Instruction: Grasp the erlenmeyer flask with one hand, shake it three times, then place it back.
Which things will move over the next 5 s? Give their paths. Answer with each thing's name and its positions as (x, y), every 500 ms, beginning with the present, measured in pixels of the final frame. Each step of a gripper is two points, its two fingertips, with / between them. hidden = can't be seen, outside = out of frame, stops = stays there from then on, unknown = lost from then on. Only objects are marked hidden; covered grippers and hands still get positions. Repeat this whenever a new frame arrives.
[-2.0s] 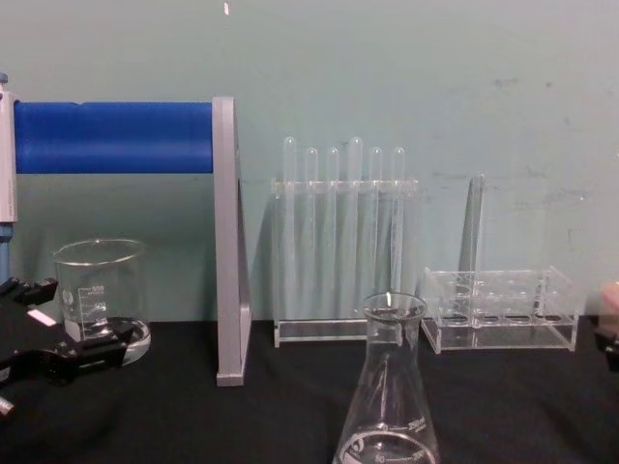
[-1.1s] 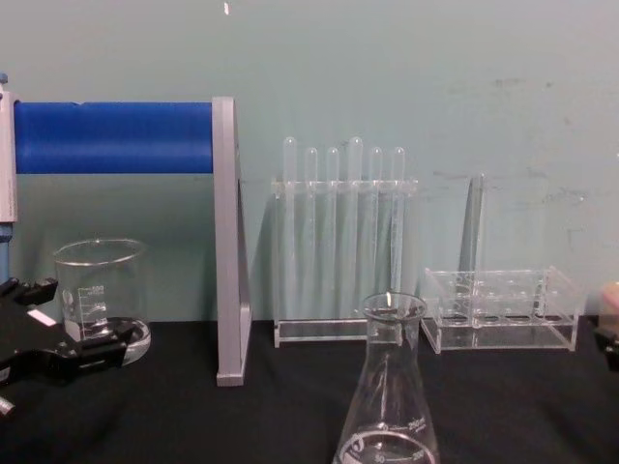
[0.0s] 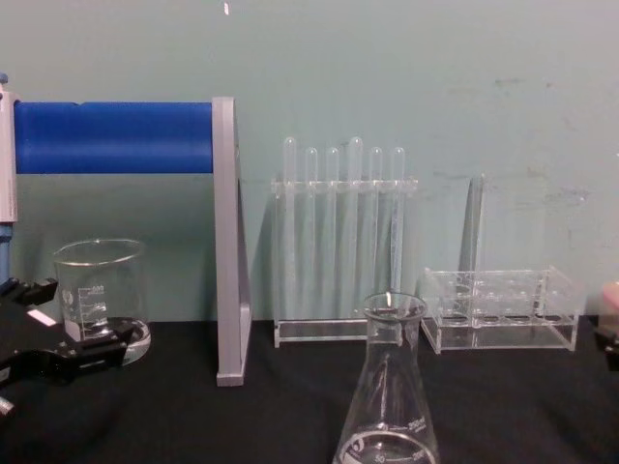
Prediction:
robot's right gripper: (603, 332)/outside (588, 334)/outside (528, 353)/(595, 319) (440, 387)/(502, 349) (396, 381)/(457, 341) (361, 365)/(423, 327) (349, 348)/(412, 313) (343, 348)/(405, 313) (341, 350)/(404, 314) (346, 346)/(397, 316) (358, 338)/(387, 322)

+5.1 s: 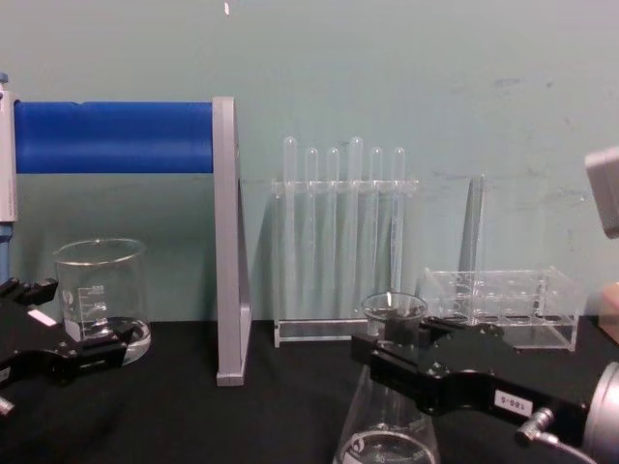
glass erlenmeyer flask: (388, 414) (409, 351) (426, 301) (424, 299) (405, 313) (339, 343) (252, 391) (280, 382) (375, 337) (440, 310) (473, 302)
robot's right gripper: (358, 338)/(387, 322) (379, 284)/(409, 271) (402, 218)/(433, 207) (400, 219)/(431, 208) (385, 230)/(416, 218) (311, 252)/(344, 237) (209, 289)/(247, 265) (221, 294)/(257, 271) (337, 256)/(368, 241) (466, 220)/(497, 211) (535, 213)/(567, 206)

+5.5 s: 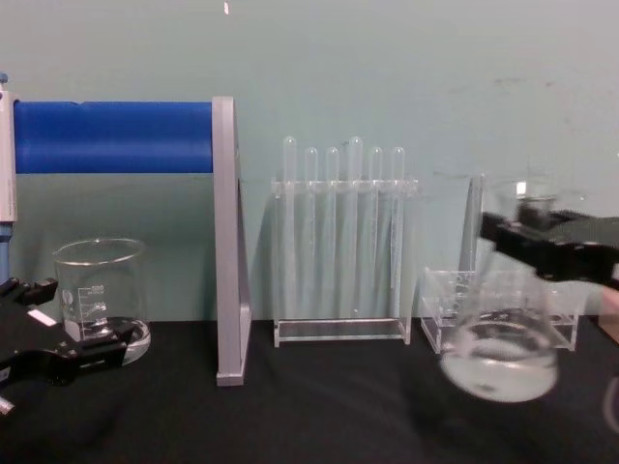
glass erlenmeyer flask: (505, 295) (372, 330) (286, 377) (353, 353) (420, 328) (486, 304) (514, 303) (446, 325) (334, 369) (288, 392) (352, 367)
robot's right gripper: (484, 219)/(515, 212) (346, 245)/(378, 233) (250, 280)/(285, 261) (242, 290)/(277, 269) (360, 247)/(391, 234) (462, 229)/(493, 220) (502, 227)/(533, 219) (421, 244)/(451, 234) (298, 279)/(330, 264) (229, 306)/(264, 286) (299, 286)/(331, 270)

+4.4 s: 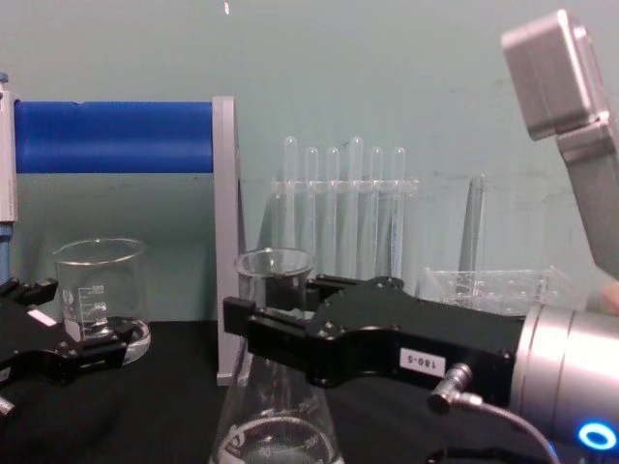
glass erlenmeyer flask: (276, 396) (339, 372) (401, 349) (461, 326) (521, 303) (459, 305) (421, 305) (414, 308) (405, 327) (393, 360) (385, 388)
robot's right gripper: (233, 304)/(268, 284) (280, 292)/(313, 275) (391, 255)/(421, 243) (484, 231)/(515, 222) (500, 230)/(531, 222) (437, 228)/(468, 219) (391, 228)/(422, 217) (389, 228)/(420, 217) (380, 246)/(410, 235) (366, 282)/(396, 271) (359, 307)/(388, 295)

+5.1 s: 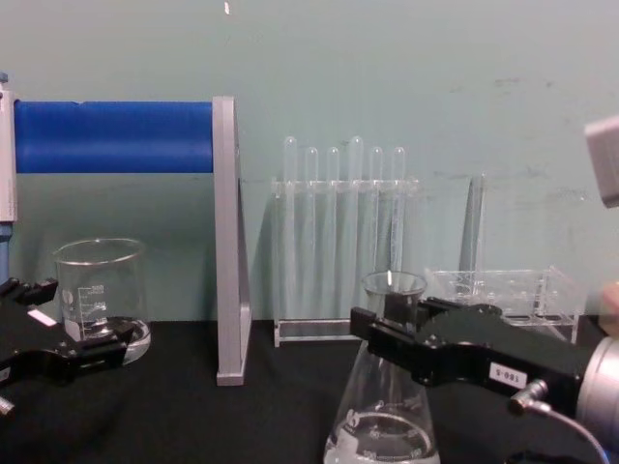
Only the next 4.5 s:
glass erlenmeyer flask: (384, 393) (381, 403) (377, 411) (374, 414) stops
robot's right gripper: (358, 313)/(387, 300) (354, 328)/(383, 315) (353, 331)/(382, 317) (342, 335)/(393, 311) (337, 339)/(400, 309) (354, 357)/(414, 320) (421, 371)/(475, 324) (504, 301)/(572, 277) (520, 301)/(600, 283) (522, 321)/(602, 300)

